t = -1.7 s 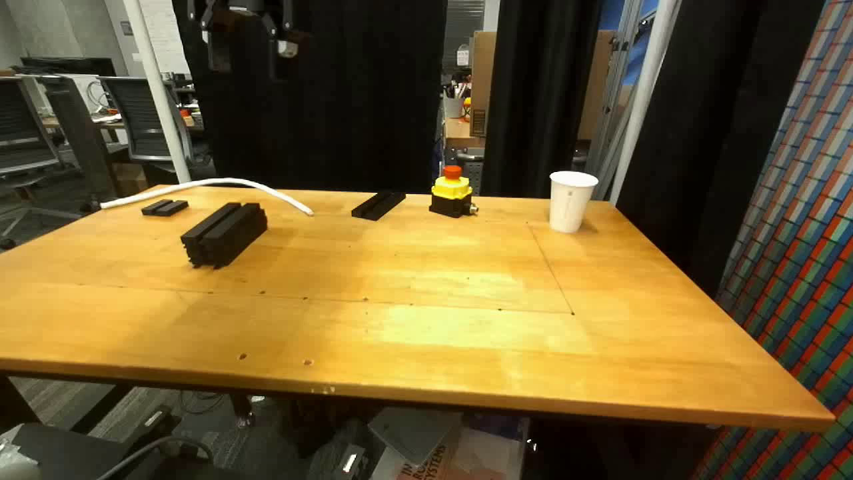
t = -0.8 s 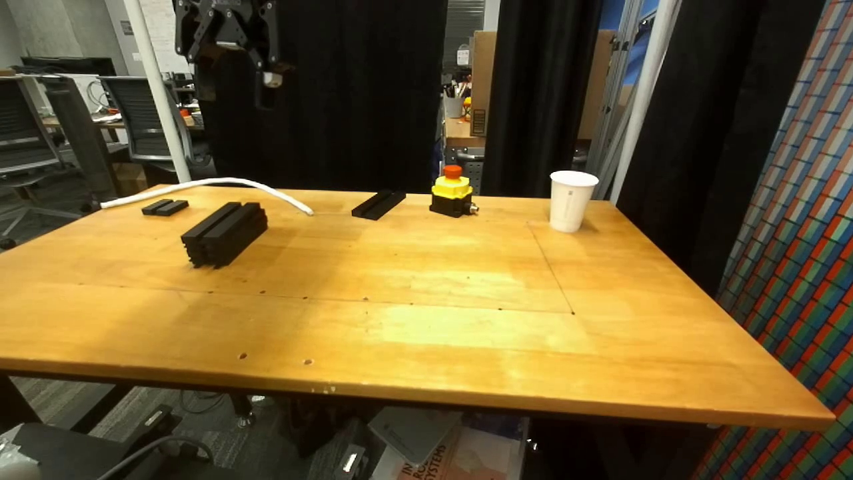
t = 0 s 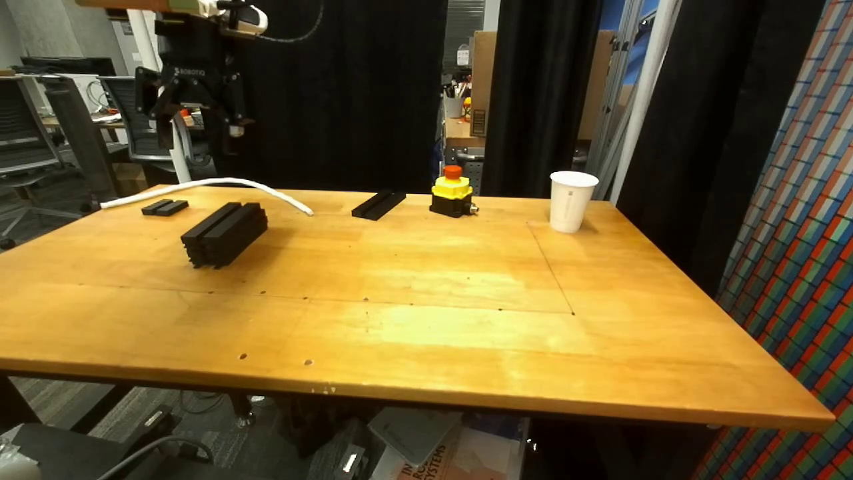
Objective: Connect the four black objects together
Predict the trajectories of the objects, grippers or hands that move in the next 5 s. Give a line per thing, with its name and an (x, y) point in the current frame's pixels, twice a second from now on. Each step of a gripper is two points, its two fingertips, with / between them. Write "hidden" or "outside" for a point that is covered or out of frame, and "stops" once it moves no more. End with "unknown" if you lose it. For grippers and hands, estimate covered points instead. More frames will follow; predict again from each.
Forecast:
black track piece: (223, 221) (223, 221) (223, 221) (223, 221) (223, 221) (223, 221) (223, 221) (224, 221) (230, 219) (261, 207) (313, 196)
gripper: (233, 154)/(173, 150) (231, 166)/(173, 166) (233, 181)/(178, 180) (238, 198)/(185, 197) (240, 214)/(189, 214) (244, 218)/(193, 217) (249, 222)/(199, 221) (250, 227)/(206, 226) (250, 226)/(215, 226) (281, 207)/(247, 209) (338, 199)/(306, 199)

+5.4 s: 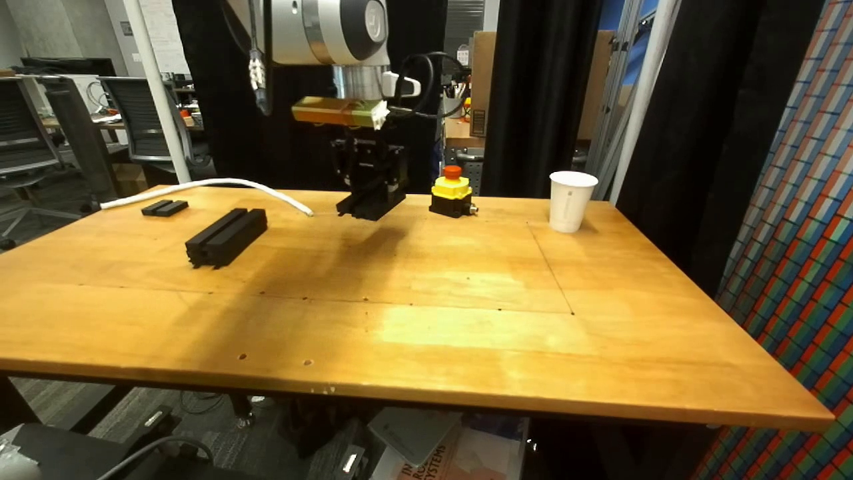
black track piece: (365, 197) (386, 197) (384, 205) (401, 223) (421, 239) (426, 248) (426, 254) stops
gripper: (390, 203)/(360, 198) (405, 209)/(383, 196) (381, 218)/(372, 201) (397, 237)/(399, 217) (418, 253)/(420, 234) (423, 259)/(425, 241) (422, 267)/(424, 249) (418, 270)/(420, 246) (369, 230)/(368, 208) (304, 188)/(292, 174) (298, 198)/(271, 187)

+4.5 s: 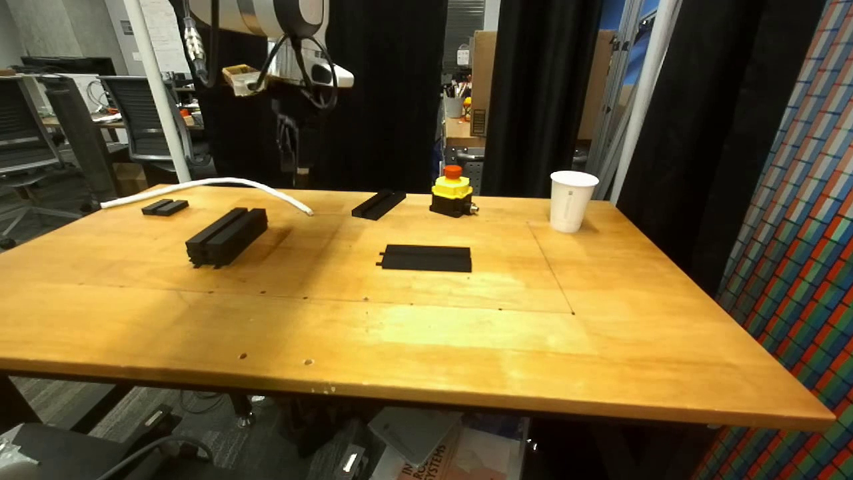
gripper: (303, 187)/(290, 173) (298, 199)/(270, 189) (291, 208)/(251, 204) (294, 198)/(248, 206) (291, 182)/(249, 189) (279, 182)/(236, 182) (272, 192)/(229, 190) (265, 207)/(220, 205) (259, 220)/(213, 217) (263, 228)/(218, 222) (264, 230)/(230, 226)

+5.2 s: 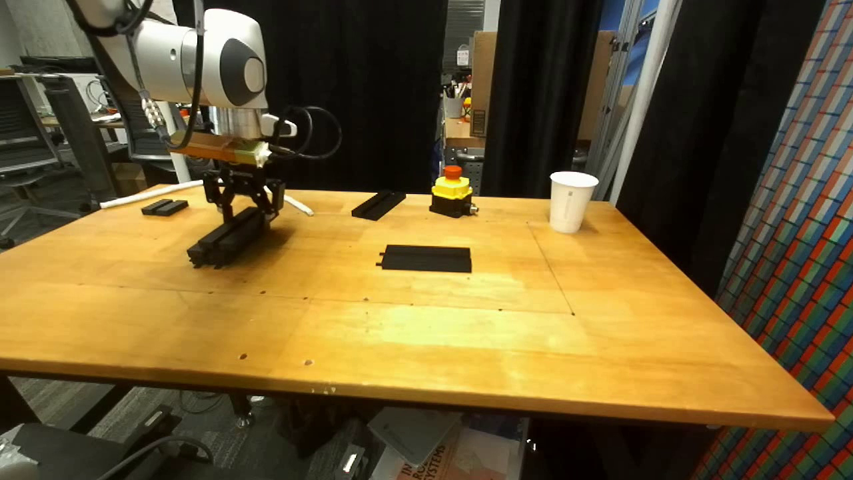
black track piece: (239, 225) (249, 213) (264, 206) (266, 211) (294, 217) (320, 226) (330, 237) (340, 245) stops
gripper: (266, 230)/(233, 226) (278, 219)/(249, 209) (286, 214)/(268, 199) (278, 225)/(273, 206) (297, 232)/(304, 212) (328, 240)/(337, 220) (336, 254)/(345, 234) (346, 260)/(353, 240) (353, 263)/(359, 242) (346, 264)/(353, 244) (346, 265)/(353, 245)

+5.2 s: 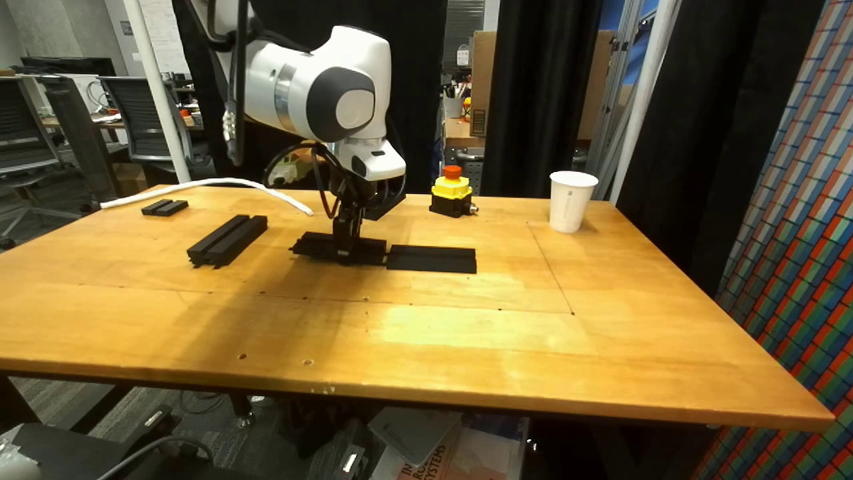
gripper: (346, 263)/(354, 244) (346, 259)/(354, 239) (347, 261)/(355, 242) (351, 265)/(359, 246) (354, 266)/(362, 247) (357, 263)/(365, 244) (358, 263)/(366, 245) (359, 264)/(366, 246) (358, 266)/(366, 248) (358, 270)/(366, 251) (362, 272)/(367, 253)

